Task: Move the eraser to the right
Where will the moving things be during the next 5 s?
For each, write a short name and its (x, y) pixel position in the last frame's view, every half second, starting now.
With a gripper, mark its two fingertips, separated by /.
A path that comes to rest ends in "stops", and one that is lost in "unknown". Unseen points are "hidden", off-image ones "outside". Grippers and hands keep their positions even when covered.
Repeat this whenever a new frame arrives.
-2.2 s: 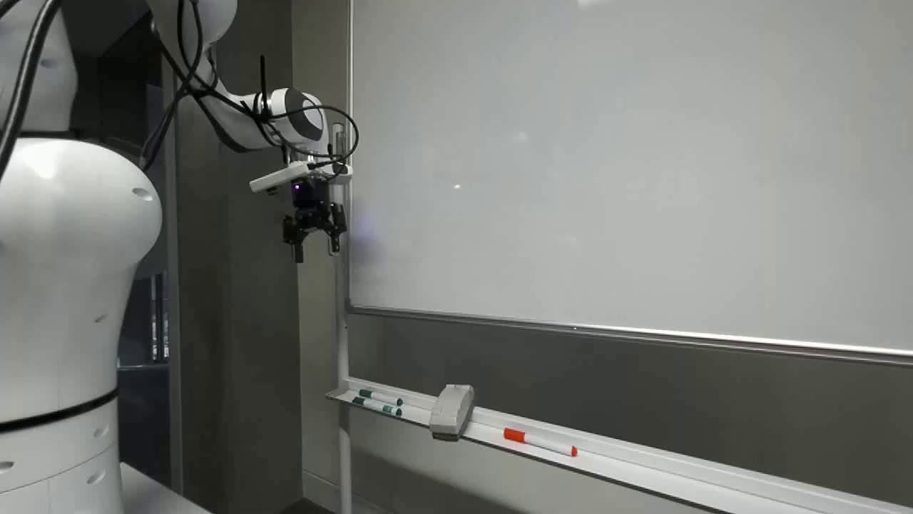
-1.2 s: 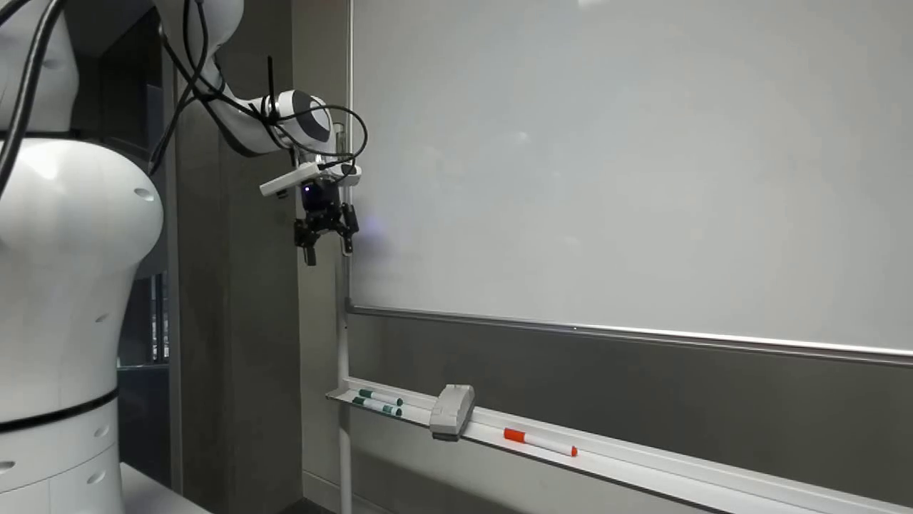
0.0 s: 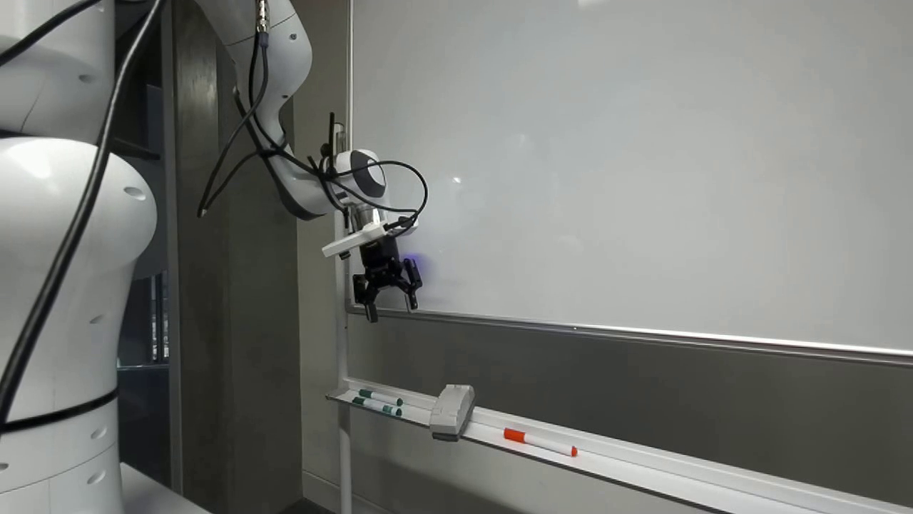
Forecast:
gripper: (412, 314)/(376, 323) (412, 329)/(376, 338) (429, 360)/(391, 365) (444, 381)/(406, 385) (447, 384)/(408, 389) (460, 405)/(421, 409) (450, 403)/(413, 405) (457, 392)/(420, 395) (469, 377)/(433, 379) stops

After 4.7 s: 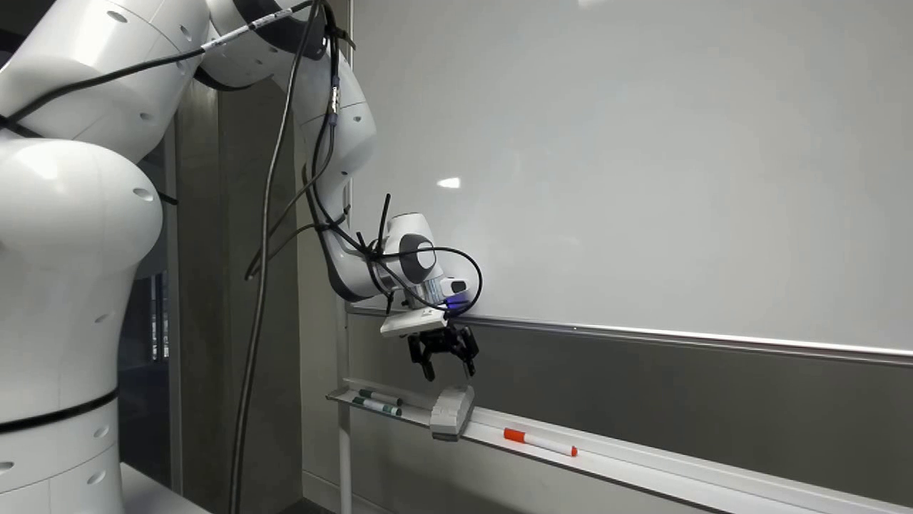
grey whiteboard eraser: (452, 413) (452, 413) (452, 413) (452, 413) (452, 413) (452, 413) (454, 413) (461, 409) (463, 381) (463, 360) (490, 358)
gripper: (469, 377)/(433, 380) (469, 377)/(433, 380) (469, 377)/(433, 380) (470, 387)/(433, 389) (473, 400)/(436, 401) (471, 407)/(435, 405) (467, 412)/(440, 410) (471, 410)/(447, 408) (479, 379)/(455, 379) (472, 358)/(446, 360) (501, 353)/(473, 356)

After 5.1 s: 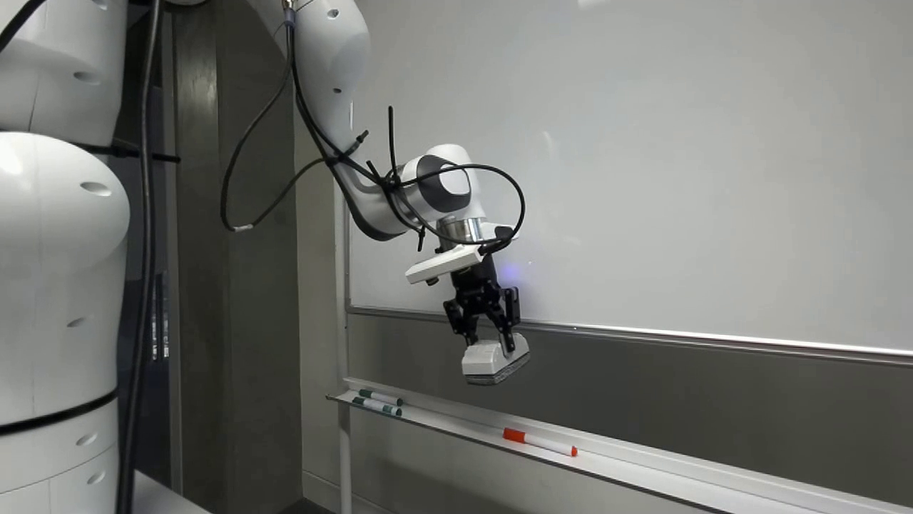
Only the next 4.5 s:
grey whiteboard eraser: (495, 358) (540, 397) (559, 404) (571, 412) (582, 424) (591, 434) (590, 440) stops
gripper: (507, 355)/(479, 358) (554, 391)/(522, 393) (572, 408)/(542, 407) (591, 408)/(562, 404) (604, 428)/(575, 424) (601, 430)/(571, 426) (605, 425)/(562, 419) (593, 428)/(549, 421) (544, 380)/(503, 376) (487, 351)/(445, 343)

